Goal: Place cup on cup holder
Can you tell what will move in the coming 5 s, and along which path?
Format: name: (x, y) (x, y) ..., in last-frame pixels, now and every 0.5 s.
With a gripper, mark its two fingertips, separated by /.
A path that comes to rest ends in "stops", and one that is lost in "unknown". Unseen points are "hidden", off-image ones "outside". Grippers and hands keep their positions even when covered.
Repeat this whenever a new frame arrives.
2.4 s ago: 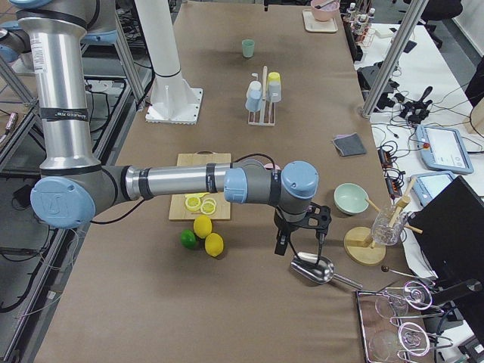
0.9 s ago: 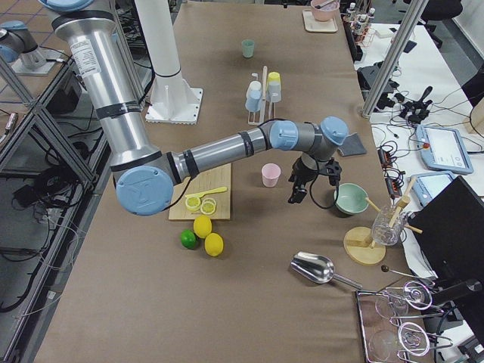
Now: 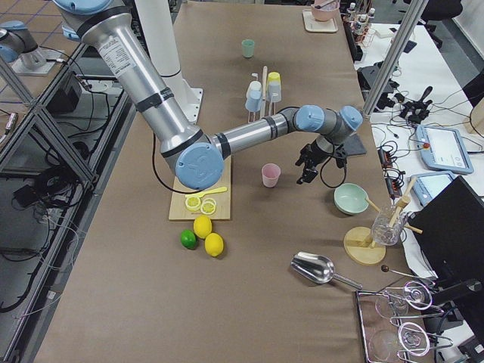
robot's left gripper: outside/(312, 4) outside/(311, 4) outside/(300, 9) (293, 17)/(297, 25) (284, 25)/(287, 33) (273, 28)/(275, 37) (266, 33)/(268, 42) (261, 37)/(263, 46) (257, 40)/(258, 48) (253, 43)/(255, 51) (250, 44)/(251, 53)
robot's right gripper: (296, 166)/(298, 183) (291, 170)/(294, 186) (285, 171)/(286, 187) (283, 169)/(283, 186) (282, 172)/(282, 188) (282, 171)/(282, 187) (280, 171)/(280, 187) (279, 171)/(279, 187) (278, 171)/(278, 187) (276, 171)/(276, 187) (274, 171)/(274, 187)

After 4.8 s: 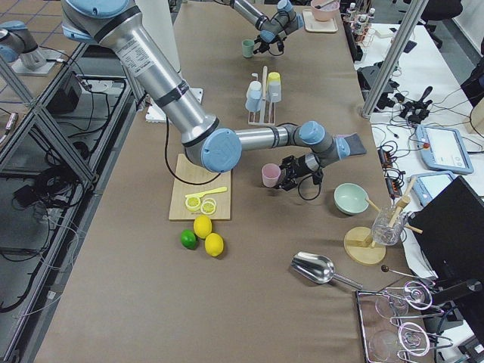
pink cup: (271, 175) (271, 175) (270, 175) (270, 175) (273, 172) (282, 163) (292, 151) (299, 138) (302, 127) (305, 115) (302, 109)
green cup: (248, 48) (248, 48) (248, 48) (247, 48) (250, 46) (259, 39) (276, 28) (293, 18) (305, 11) (317, 5) (309, 10)
robot's left gripper: (251, 44)/(253, 53) (248, 44)/(249, 52) (245, 45)/(246, 53) (243, 48)/(244, 55) (243, 49)/(244, 55) (254, 44)/(256, 49) (271, 34)/(274, 37) (294, 20)/(297, 21) (308, 10)/(309, 9) (320, 8)/(319, 9) (319, 9)/(315, 7)
robot's right gripper: (275, 171)/(275, 187) (273, 172)/(273, 188) (271, 173)/(270, 187) (269, 174)/(268, 186) (270, 172)/(270, 184) (279, 162)/(280, 175) (292, 150)/(296, 164) (298, 131)/(303, 145) (298, 113)/(304, 126) (300, 105)/(310, 112) (304, 103)/(317, 105)

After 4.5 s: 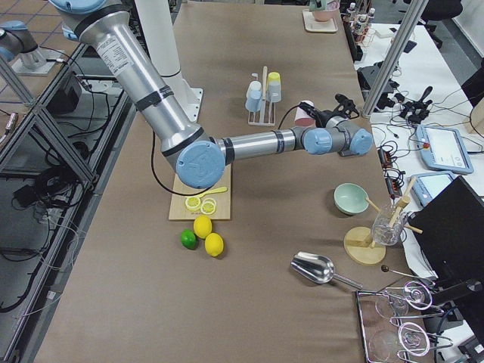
pink cup: (305, 114) (301, 109) (298, 104) (295, 98) (289, 91) (283, 84) (279, 83) (275, 85) (275, 92) (275, 99) (275, 101)
green cup: (318, 5) (308, 10) (297, 16) (286, 22) (276, 38) (266, 56) (262, 60) (259, 64) (257, 71) (254, 77) (253, 80)
robot's left gripper: (321, 8)/(319, 9) (318, 8)/(315, 6) outside (295, 24)/(286, 22) (283, 41)/(275, 41) (273, 58)/(266, 59) (269, 59)/(262, 60) (268, 64)/(260, 66) (268, 66)/(260, 67) (268, 65)/(260, 67) (269, 60)/(259, 63)
robot's right gripper: (300, 104)/(310, 111) (305, 104)/(318, 105) (298, 102)/(312, 100) (287, 95)/(300, 92) (284, 86)/(298, 81) (275, 81)/(288, 77) (270, 81)/(283, 77) (267, 82)/(280, 78) (266, 84)/(282, 79) (272, 80)/(291, 74) (286, 71)/(305, 69)

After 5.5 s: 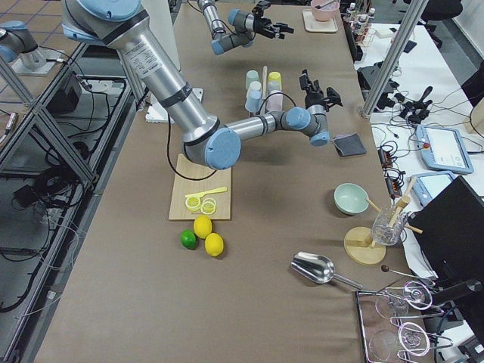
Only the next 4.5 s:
robot's left gripper: (295, 31)/(287, 37) (323, 11)/(322, 22) (322, 6)/(322, 18) (304, 8)/(304, 20) (283, 6)/(281, 15) (268, 3)/(266, 11) stops
robot's right gripper: (306, 71)/(316, 81) (318, 82)/(314, 99) (310, 104)/(296, 118) (291, 122)/(280, 138) (276, 141)/(272, 159) (279, 157)/(281, 175) (277, 164)/(280, 182) (265, 174)/(268, 193) (265, 196)/(267, 217) (269, 214)/(272, 236)

